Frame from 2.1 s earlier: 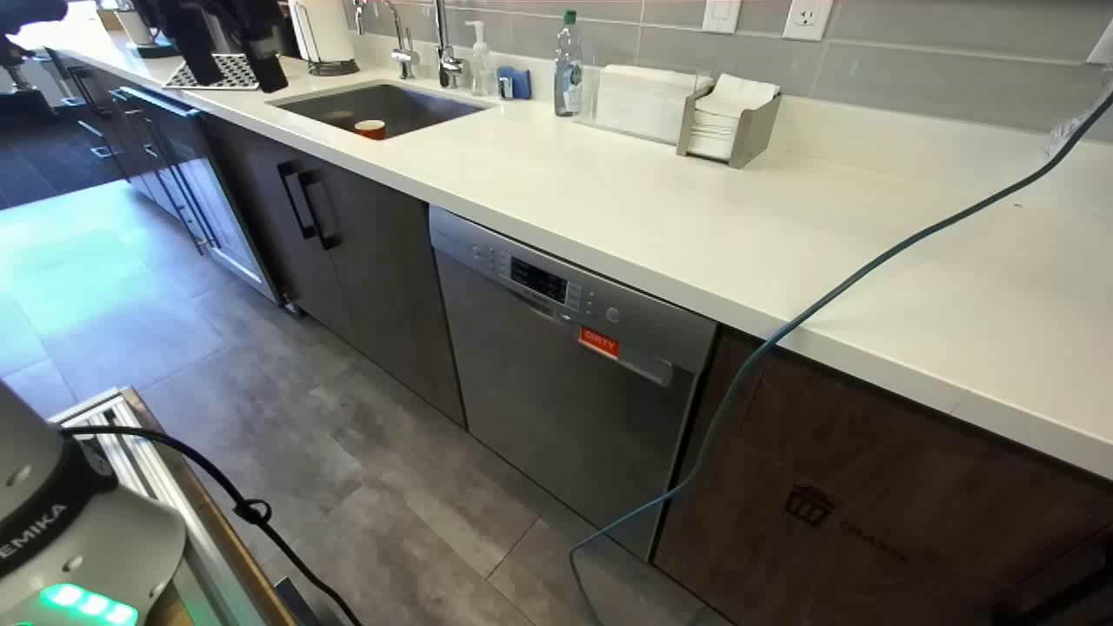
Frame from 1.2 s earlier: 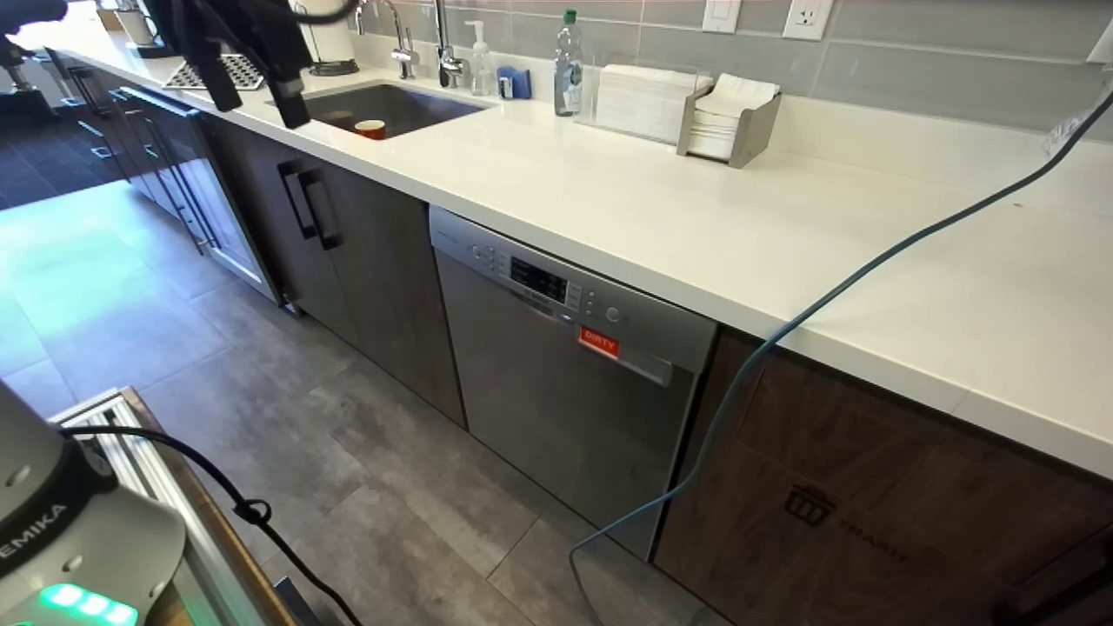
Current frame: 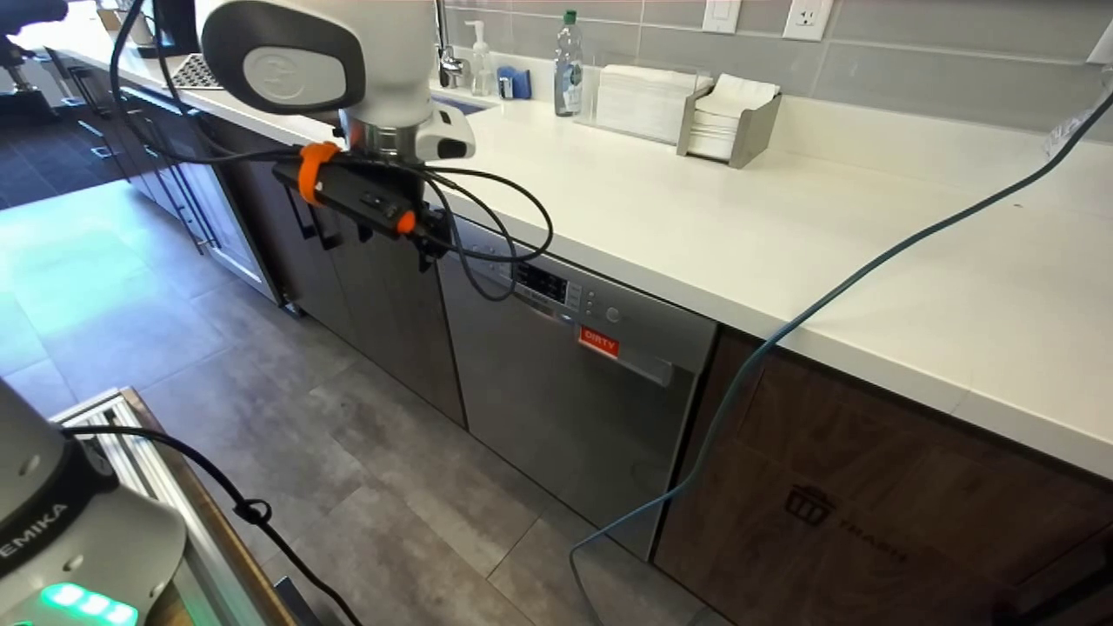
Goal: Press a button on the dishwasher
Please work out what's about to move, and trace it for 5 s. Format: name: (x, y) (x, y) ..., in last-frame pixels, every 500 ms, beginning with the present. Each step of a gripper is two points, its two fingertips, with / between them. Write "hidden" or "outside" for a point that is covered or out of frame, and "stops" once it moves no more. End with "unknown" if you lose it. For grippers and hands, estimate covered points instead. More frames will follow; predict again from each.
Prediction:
gripper: (426, 267)/(372, 240) (442, 264)/(386, 239) (444, 262)/(388, 239) (449, 264)/(397, 242) (456, 259)/(408, 235) (482, 265)/(437, 243) (494, 272)/(471, 262) (494, 264)/(494, 264) (500, 269)/(500, 269) stops

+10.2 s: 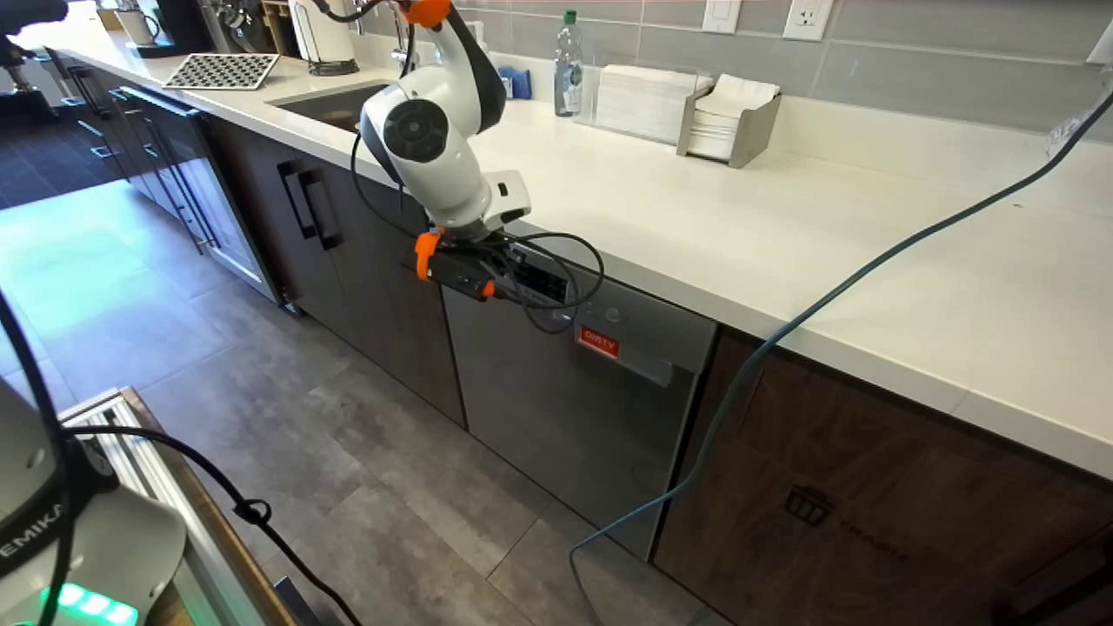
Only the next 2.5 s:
gripper: (504, 271)/(503, 271) (505, 265)/(504, 264) (498, 276)/(483, 270) (466, 297)/(429, 282) (431, 318)/(389, 300) (408, 327)/(364, 310)

